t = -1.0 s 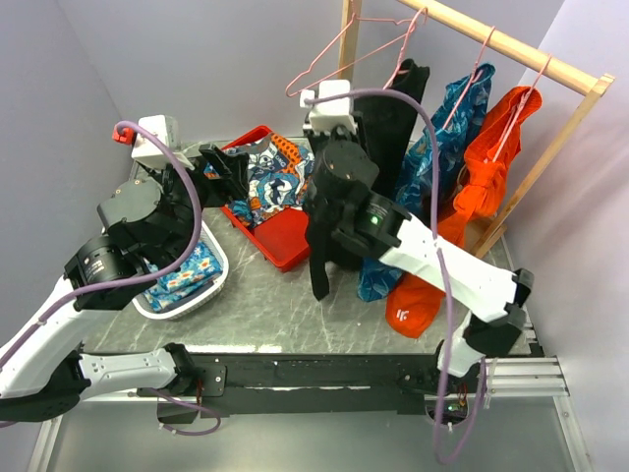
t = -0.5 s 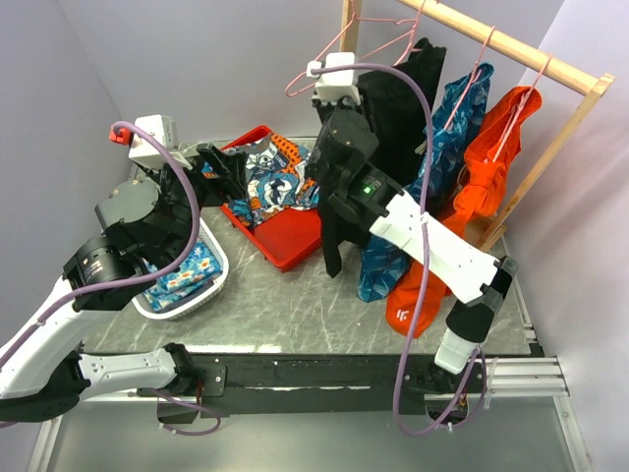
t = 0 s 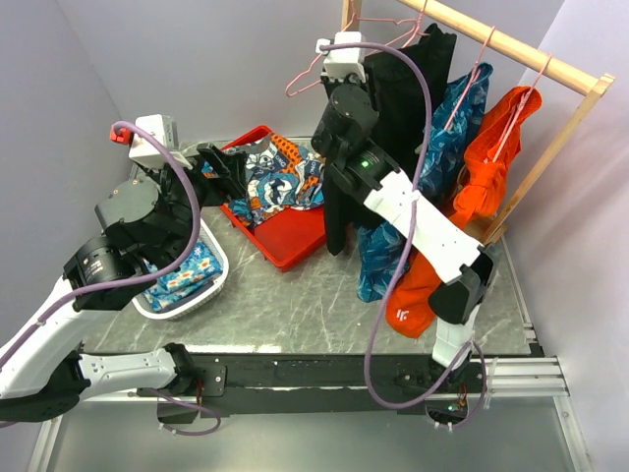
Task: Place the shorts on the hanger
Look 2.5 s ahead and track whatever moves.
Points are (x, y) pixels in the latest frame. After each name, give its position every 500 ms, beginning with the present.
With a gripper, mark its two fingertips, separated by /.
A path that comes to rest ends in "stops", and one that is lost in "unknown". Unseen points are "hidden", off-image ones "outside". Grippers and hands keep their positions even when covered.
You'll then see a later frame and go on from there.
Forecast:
black shorts: (382, 130) (388, 135) (386, 144) (391, 150) stops
pink wire hanger: (399, 58) (410, 64) (406, 77) (413, 80) stops
robot's left gripper: (206, 156)/(246, 152) (204, 156)/(243, 152) (202, 157)/(245, 152) (204, 162)/(248, 156) (231, 198)/(271, 190) (247, 258)/(281, 252)
robot's right gripper: (361, 78)/(378, 79) (373, 80)/(390, 81) (364, 93)/(391, 93) (354, 96)/(399, 96) (311, 148)/(355, 137) (308, 266)/(337, 251)

